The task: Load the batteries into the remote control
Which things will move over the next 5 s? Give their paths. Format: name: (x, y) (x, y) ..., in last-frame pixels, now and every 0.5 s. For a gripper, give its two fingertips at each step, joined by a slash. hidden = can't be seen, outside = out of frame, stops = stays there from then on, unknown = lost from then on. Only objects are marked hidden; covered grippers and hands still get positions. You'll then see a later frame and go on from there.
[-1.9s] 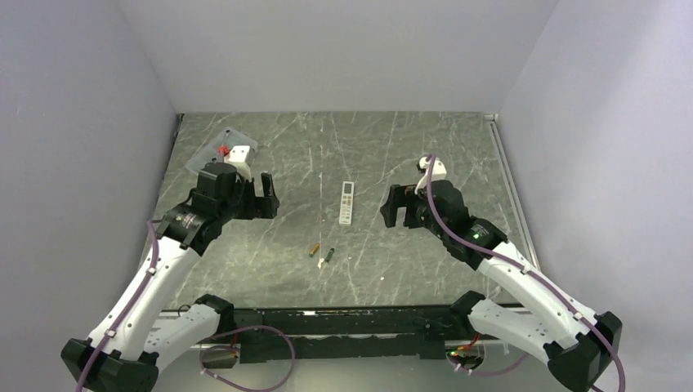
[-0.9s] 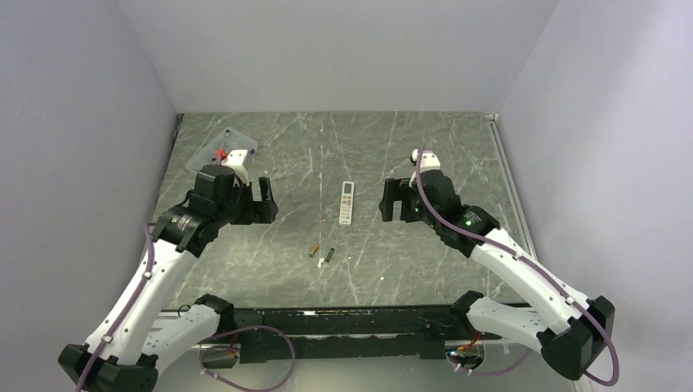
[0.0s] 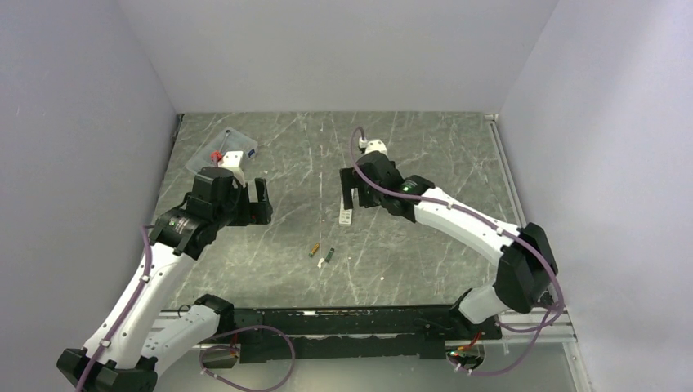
white remote control: (346, 203) (346, 203) (346, 203) (346, 203) (346, 203) hidden hidden (345, 206) (337, 214) (330, 233) (327, 244)
robot's left gripper: (238, 209)/(271, 208) (238, 210)/(271, 209) (238, 210)/(271, 209) (238, 210)/(271, 209) (238, 210)/(270, 209) (237, 211)/(270, 210) (238, 211)/(271, 210) (243, 213)/(275, 212) (271, 218)/(298, 215) (293, 229)/(314, 220) (305, 237)/(318, 227)
robot's right gripper: (346, 198)/(376, 193) (333, 200)/(363, 198) (333, 207)/(359, 208) (335, 214)/(357, 216) (338, 218)/(356, 220) (339, 220)/(349, 220) (339, 218)/(350, 217) (350, 227)/(361, 224) (348, 238)/(358, 231) (345, 256)/(352, 246) (343, 265)/(350, 254)

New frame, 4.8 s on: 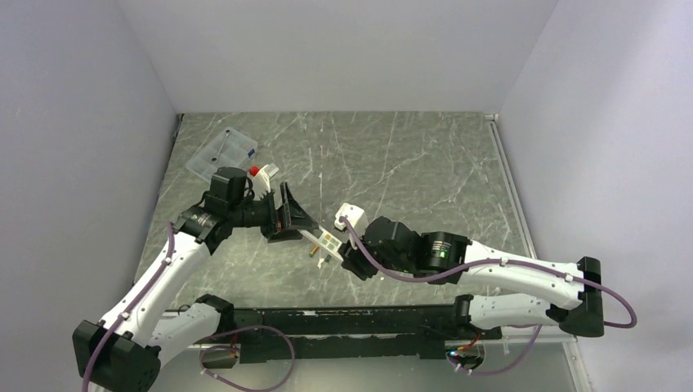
white remote control: (327, 243) (326, 246) (326, 247) (325, 247) (325, 248) (326, 250) (323, 255) stops
robot's left gripper: (302, 235)/(317, 225) (309, 238)/(317, 231) (312, 237)/(315, 235) (313, 238)/(314, 236) (314, 240)/(315, 238) (311, 243)/(313, 239) (310, 247)/(311, 243) (310, 252)/(310, 247) (310, 254)/(311, 249) (310, 254)/(311, 249) (311, 256)/(313, 243)
robot's right gripper: (343, 263)/(350, 252) (343, 267)/(349, 255) (342, 269)/(348, 257) (343, 270)/(349, 258) (339, 280)/(355, 247) (335, 284)/(345, 246) (328, 286)/(333, 249) (324, 278)/(328, 247) (326, 272)/(329, 251) (328, 263)/(329, 255) (329, 260)/(330, 253)

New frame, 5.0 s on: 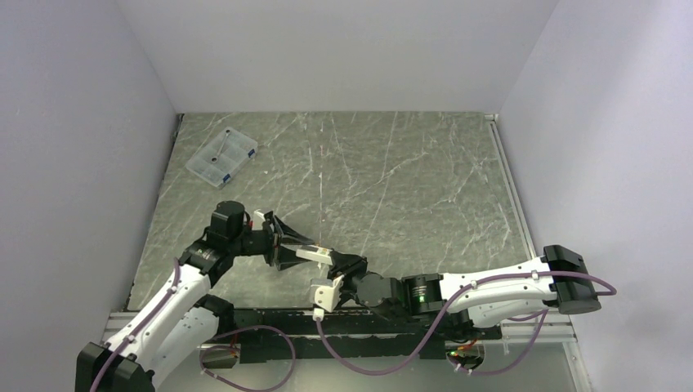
white remote control: (322, 257) (327, 252) (338, 245) (345, 238) (349, 234) (353, 232) (350, 232) (343, 233) (333, 241) (329, 248) (330, 250)
white battery cover: hidden hidden hidden hidden hidden (371, 246) (366, 246) (359, 247) (350, 253) (349, 258) (350, 259)
robot's left gripper: (311, 257)/(314, 242) (312, 259)/(318, 235) (308, 255)/(319, 232) (302, 247)/(317, 229) (299, 235)/(312, 227) (306, 236)/(317, 230) (311, 235)/(318, 228) (314, 228)/(316, 221) (314, 228)/(314, 222) (313, 231)/(314, 227) (311, 238)/(313, 235)
robot's right gripper: (329, 260)/(330, 254) (333, 256)/(335, 250) (346, 253)/(348, 246) (353, 241)/(357, 235) (355, 242)/(358, 236) (354, 236)/(357, 232) (347, 235)/(348, 233) (343, 232)/(343, 232) (331, 241)/(331, 241) (329, 248)/(329, 248) (330, 250)/(329, 250)

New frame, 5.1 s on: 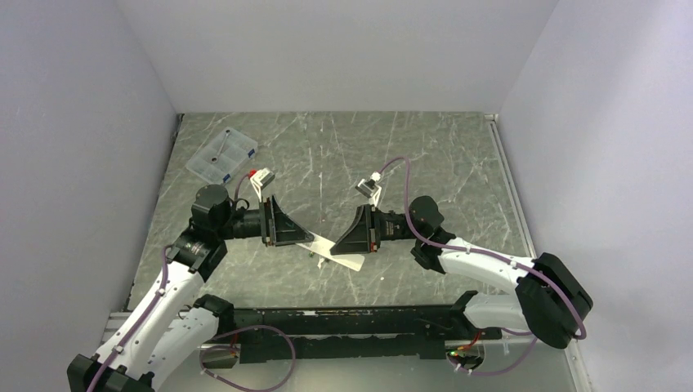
white remote control: (330, 250) (330, 250) (330, 250) (329, 249) (327, 241) (326, 235) (326, 232) stops
white battery cover: (350, 260) (350, 260) (350, 260) (349, 258) (347, 248) (346, 238) (346, 234) stops
robot's left gripper: (311, 238)/(313, 236) (311, 240)/(312, 240) (310, 240)/(310, 240) (309, 239)/(310, 239) (306, 233)/(307, 233) (305, 229)/(306, 229) stops
robot's right gripper: (330, 250)/(330, 250) (330, 251)/(329, 251) (331, 252)/(330, 251) (344, 250)/(343, 243) (358, 245)/(363, 238) (358, 242)/(364, 237) (354, 235)/(358, 232) (354, 232)/(357, 230) (354, 231)/(357, 230) (352, 229)/(355, 229) (349, 231)/(351, 231)

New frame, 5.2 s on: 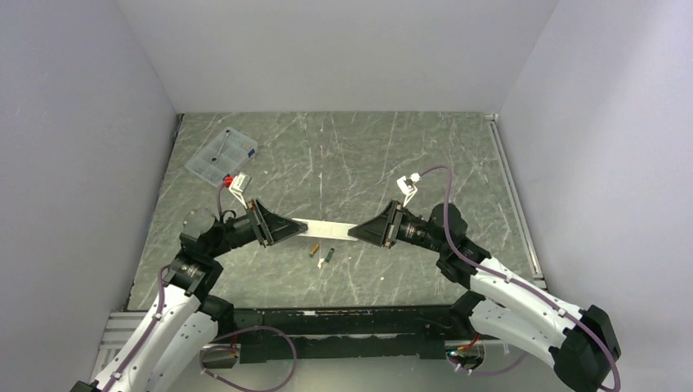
white battery cover: (346, 232) (346, 233) (348, 235) (350, 235) (355, 233) (364, 232) (382, 226) (401, 219) (406, 218) (402, 218) (398, 222)
robot's right gripper: (349, 232)/(351, 231) (349, 233)/(351, 232) (353, 234)/(355, 233) (355, 234)/(357, 233) (361, 234)/(361, 233) (367, 235)/(367, 235) (381, 228)/(382, 228) (398, 218)/(399, 218) (407, 218)/(408, 219) (404, 215)/(405, 216) (402, 222)/(402, 223)

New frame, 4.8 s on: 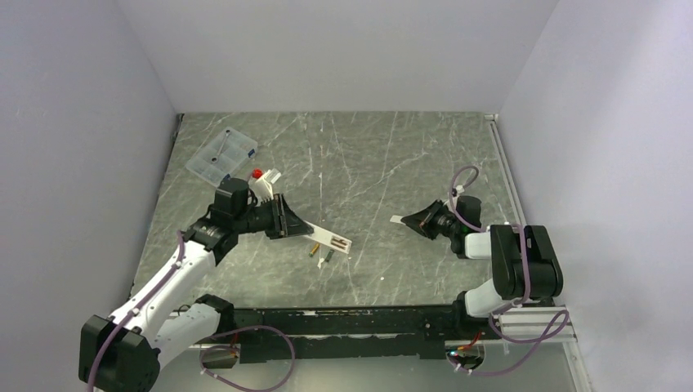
white remote control: (325, 237) (326, 239) (326, 239) (326, 239) (325, 245) (320, 257) (313, 267) (307, 275) (313, 277) (320, 275) (323, 274)
robot's left gripper: (309, 230)/(312, 229) (310, 232)/(313, 231) (310, 232)/(313, 231) (310, 232)/(313, 231) (309, 236)/(311, 235) (305, 248)/(308, 247) (298, 259)/(302, 257) (293, 266)/(297, 264) (299, 267)/(303, 265) (305, 266)/(308, 264) (309, 264)/(312, 262)
robot's right gripper: (402, 219)/(403, 220) (396, 225)/(398, 229) (394, 223)/(401, 231) (399, 223)/(409, 231) (387, 228)/(398, 231) (370, 235)/(381, 235) (351, 242)/(363, 241) (331, 249)/(344, 247) (329, 254)/(343, 251) (339, 258)/(355, 253) (340, 275)/(352, 263)

